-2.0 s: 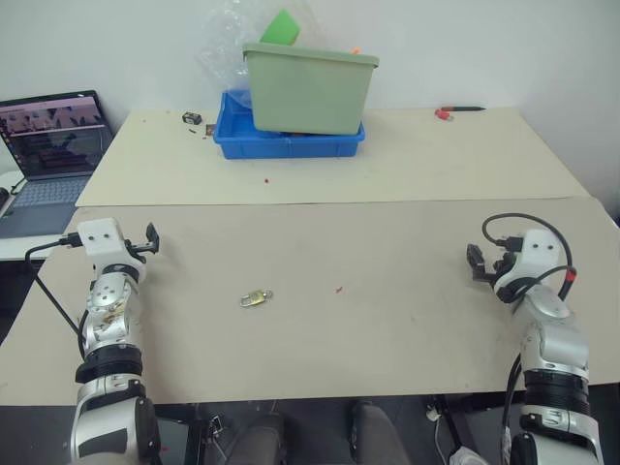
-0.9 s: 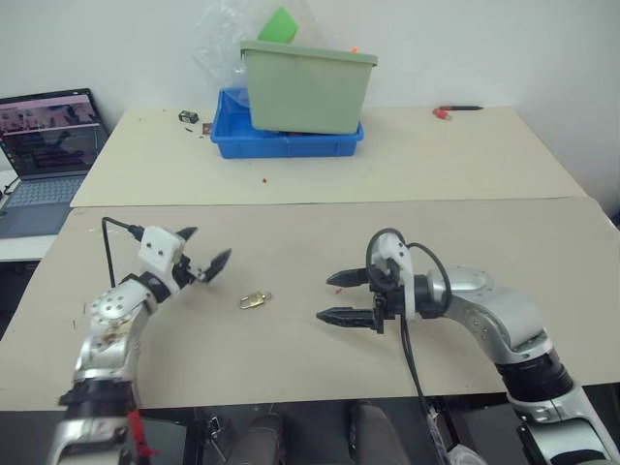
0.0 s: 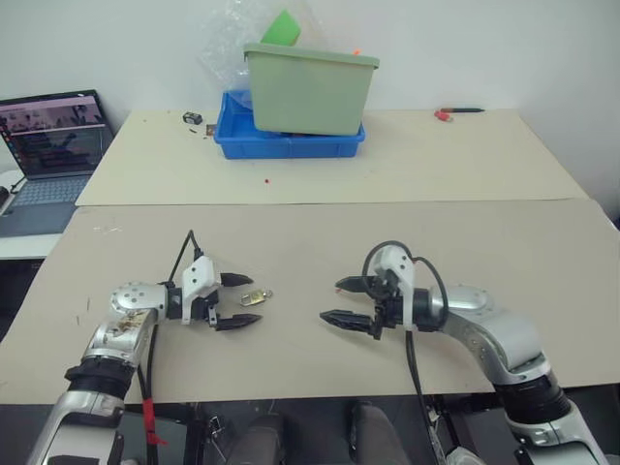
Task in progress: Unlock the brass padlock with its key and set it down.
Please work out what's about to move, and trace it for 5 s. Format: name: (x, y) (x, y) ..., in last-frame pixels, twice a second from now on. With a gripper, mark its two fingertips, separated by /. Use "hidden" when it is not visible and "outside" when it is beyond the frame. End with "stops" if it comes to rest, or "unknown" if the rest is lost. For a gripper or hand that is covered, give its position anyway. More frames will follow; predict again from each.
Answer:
brass padlock: (253, 299) (253, 299) (257, 294) (284, 274) (293, 273) (291, 274) (289, 275) (286, 274) (280, 272) (284, 270) (288, 268)
small metal key: (267, 294) (267, 294) (272, 291) (299, 274) (309, 272) (308, 274) (306, 276) (301, 275) (295, 272) (300, 270) (304, 269)
left gripper: (263, 317)/(255, 281) (262, 307)/(254, 278) (266, 297)/(262, 287) (290, 265)/(289, 281) (299, 264)/(297, 280) (298, 265)/(297, 282) (296, 265)/(295, 282) (292, 264)/(291, 281) (287, 263)/(286, 279) (291, 261)/(290, 277) (294, 260)/(294, 276)
right gripper: (320, 315)/(334, 285) (322, 309)/(338, 280) (321, 309)/(337, 280) (336, 284)/(356, 267) (314, 284)/(333, 268) (307, 280)/(321, 269) (302, 277)/(308, 272) (298, 276)/(300, 273) (292, 273)/(294, 271) (296, 271)/(298, 269) (300, 270)/(302, 268)

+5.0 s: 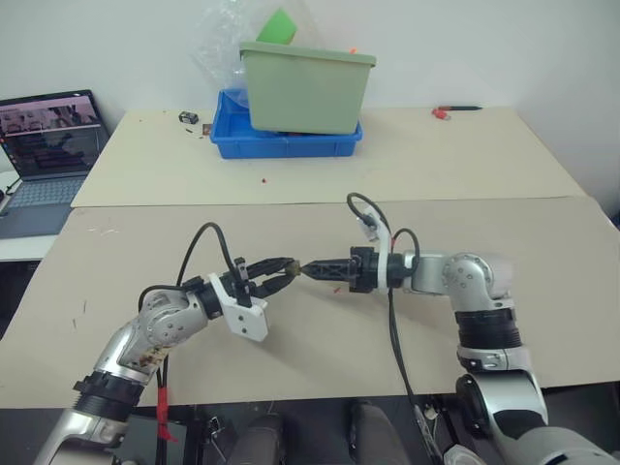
brass padlock: (288, 268) (289, 272) (291, 276) (291, 276) (290, 274) (290, 274) (290, 273) (318, 284) (321, 288) (313, 284) (308, 279)
left gripper: (294, 260)/(294, 276) (295, 264)/(294, 280) (297, 269)/(296, 285) (298, 268)/(296, 285) (298, 267)/(295, 284) (297, 264)/(297, 285) (295, 254)/(300, 287) (296, 260)/(290, 252) (301, 274)/(298, 268) (304, 277)/(302, 274) (306, 276)/(303, 273)
right gripper: (300, 270)/(302, 268) (296, 265)/(302, 270) (294, 265)/(301, 272) (288, 277)/(295, 278) (287, 277)/(294, 276) (288, 276)/(293, 275) (289, 276)/(293, 273) (318, 287)/(322, 282) (322, 291)/(325, 286) (314, 287)/(318, 282) (310, 282)/(314, 277)

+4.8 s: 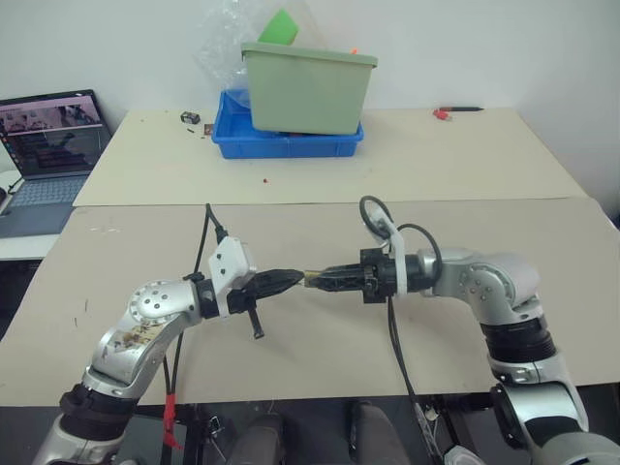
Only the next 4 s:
brass padlock: (307, 279) (310, 278) (314, 272) (318, 266) (323, 274) (328, 296) stops
left gripper: (304, 276)/(302, 273) (308, 275)/(305, 272) (300, 277)/(297, 274) (291, 279)/(289, 276) (288, 278)/(286, 275) (301, 279)/(299, 276) (293, 294)/(291, 292) (296, 292)/(294, 289) (300, 290)/(298, 287)
right gripper: (308, 282)/(313, 277) (313, 281)/(317, 276) (316, 273)/(320, 270) (319, 266)/(323, 263) (323, 274)/(326, 272) (326, 294)/(330, 294) (321, 291)/(330, 288) (344, 300)/(359, 286) (368, 309)/(388, 284)

